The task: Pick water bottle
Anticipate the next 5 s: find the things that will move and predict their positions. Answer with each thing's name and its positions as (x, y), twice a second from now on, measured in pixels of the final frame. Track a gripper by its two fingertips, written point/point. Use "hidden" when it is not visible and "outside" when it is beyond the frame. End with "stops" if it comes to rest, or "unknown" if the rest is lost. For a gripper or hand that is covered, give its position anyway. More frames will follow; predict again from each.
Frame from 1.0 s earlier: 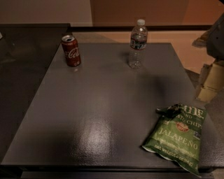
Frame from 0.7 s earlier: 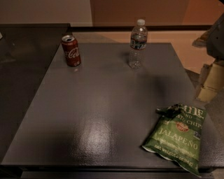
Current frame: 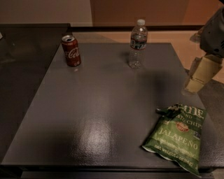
clear plastic water bottle: (138, 45) (138, 45) (138, 45) (138, 45) (138, 45) (138, 45) (138, 45) (138, 45) (139, 43) (141, 33) (144, 22)
robot gripper: (186, 93)/(192, 39) (176, 83)/(189, 35) (166, 73)/(186, 31) (157, 65)/(178, 31) (147, 59)/(169, 31) (139, 55)/(160, 30) (134, 52)/(150, 31) (132, 48)/(142, 34) (133, 44)/(139, 37) (135, 33)/(142, 26) (138, 22)/(144, 15)

